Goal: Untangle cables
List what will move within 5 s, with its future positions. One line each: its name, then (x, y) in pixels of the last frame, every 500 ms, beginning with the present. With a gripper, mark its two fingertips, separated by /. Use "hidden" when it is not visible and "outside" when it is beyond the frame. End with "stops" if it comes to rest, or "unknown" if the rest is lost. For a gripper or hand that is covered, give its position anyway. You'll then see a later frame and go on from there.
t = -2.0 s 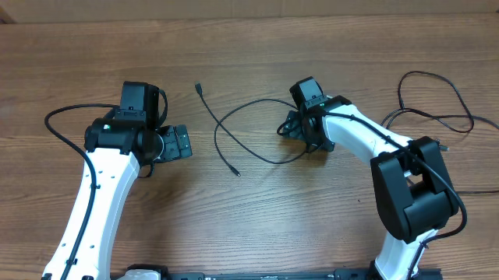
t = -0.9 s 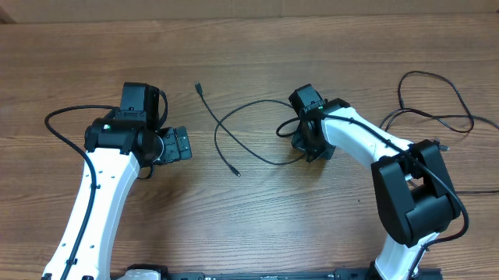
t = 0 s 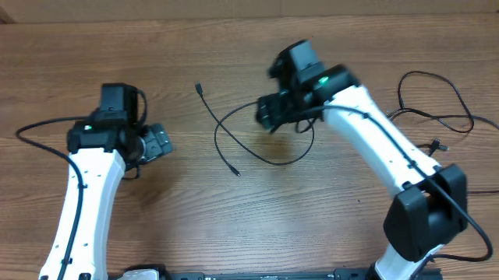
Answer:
short black USB cable: (256, 133) (256, 133) (256, 133) (256, 133) (257, 132) (261, 131) (269, 127) (299, 127) (322, 119) stops
robot's left gripper: (125, 165)/(162, 146) (112, 173)/(146, 148) (112, 174)/(147, 148) (112, 174)/(147, 149) (112, 174)/(147, 149) (112, 175)/(147, 149) (112, 175)/(147, 149) (112, 175)/(147, 149) (112, 174)/(147, 149) (114, 170)/(150, 147) (114, 169)/(150, 147)
robot's right gripper: (261, 118)/(289, 111) (227, 145)/(258, 125) (212, 160)/(239, 138) (219, 159)/(246, 138) (233, 158)/(238, 155) (248, 153)/(248, 153) (291, 82)/(291, 82) (472, 13)/(472, 13) (474, 27)/(493, 37) (310, 63)/(344, 58) (241, 111)/(267, 90)

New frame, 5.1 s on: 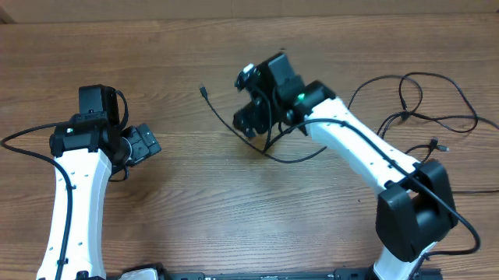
short black USB cable: (324, 118) (324, 118) (324, 118) (324, 118) (326, 120) (327, 121) (327, 121) (327, 121) (327, 121) (358, 109) (391, 112)
robot's right gripper: (239, 125)/(263, 104) (227, 141)/(244, 123) (227, 144)/(242, 128) (235, 145)/(243, 137) (259, 145)/(259, 145) (299, 116)/(299, 116) (332, 124)/(350, 134) (331, 146)/(347, 162) (339, 161)/(339, 161) (358, 112)/(358, 112) (490, 89)/(490, 89)

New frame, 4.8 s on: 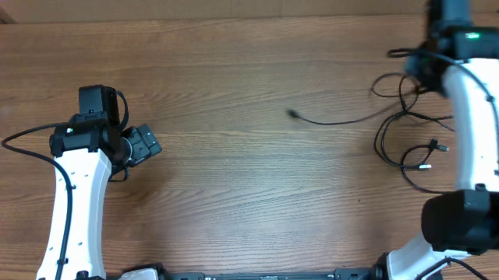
short black USB cable: (377, 102) (412, 127) (419, 132) stops
robot's left gripper: (115, 169)/(151, 148) (115, 168)/(151, 146) (141, 130)/(179, 122) (146, 174)/(187, 169) (132, 174)/(177, 171) (132, 185)/(177, 181) stops
robot's right gripper: (436, 77)/(436, 77) outside (383, 69)/(421, 78) (333, 93)/(374, 95) (349, 122)/(394, 120) (356, 146)/(402, 144) (363, 137)/(413, 131) (381, 151)/(438, 143) (370, 152)/(422, 145) (354, 158)/(399, 151) (352, 159)/(397, 152)

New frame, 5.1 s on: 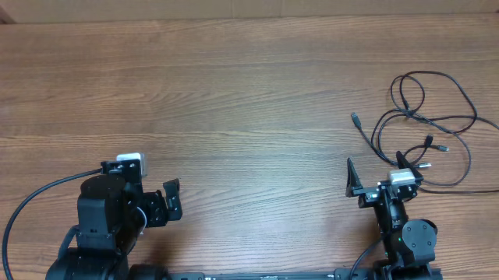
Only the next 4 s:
robot's left gripper: (133, 186)/(177, 182) (133, 186)/(177, 182) (127, 174)/(172, 173) (133, 161)/(176, 162) (137, 163)/(179, 165) stops

